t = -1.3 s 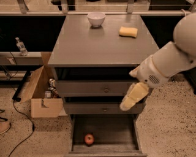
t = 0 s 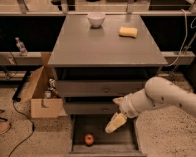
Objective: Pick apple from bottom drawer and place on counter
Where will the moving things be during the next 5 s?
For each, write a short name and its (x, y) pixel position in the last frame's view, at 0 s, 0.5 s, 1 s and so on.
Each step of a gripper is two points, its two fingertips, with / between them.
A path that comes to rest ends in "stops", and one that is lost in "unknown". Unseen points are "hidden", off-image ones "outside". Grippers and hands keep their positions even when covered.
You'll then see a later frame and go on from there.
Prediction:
gripper with yellow padded fingers: (107, 131)/(113, 100) (105, 138)/(111, 109) (105, 141)/(111, 112) (110, 143)/(114, 116) (111, 146)/(116, 120) (110, 147)/(117, 123) (109, 146)/(117, 122) (105, 145)/(111, 121) (101, 144)/(106, 121) (95, 144)/(101, 121) (90, 145)/(96, 122)

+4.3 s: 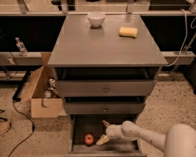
red apple: (89, 139) (89, 139) (89, 139) (89, 139) (89, 137) (91, 136) (97, 133) (107, 132) (119, 128) (122, 127) (131, 124)
gripper with yellow padded fingers: (97, 144)/(103, 121) (92, 145)/(97, 122) (89, 145)/(95, 123) (87, 145)/(92, 125) (86, 143)/(90, 129) (88, 141)/(92, 129) (95, 139)/(97, 127) (106, 138)/(107, 125) (118, 136)/(117, 121) (121, 135)/(120, 120) (130, 132)/(129, 116)

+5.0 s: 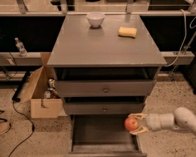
red apple: (131, 124) (139, 118) (147, 111) (153, 101) (153, 84) (154, 68) (146, 57) (122, 46) (108, 38) (101, 38) (98, 40)
gripper with yellow padded fingers: (130, 132)/(129, 116) (139, 127)/(136, 108) (147, 122)/(143, 101) (152, 113)/(148, 90) (151, 96)/(149, 73) (150, 79)/(150, 57) (141, 67)/(143, 45) (118, 54)/(120, 37) (104, 45)/(107, 32) (96, 43)/(101, 31) (93, 44)/(99, 33)

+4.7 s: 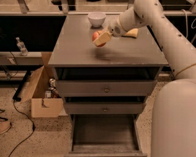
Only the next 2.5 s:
gripper with yellow padded fingers: (94, 43)/(100, 32) (92, 45)/(98, 34) (92, 46)/(98, 35) (92, 47)/(100, 34) (97, 48)/(108, 30) (102, 48)/(115, 28)

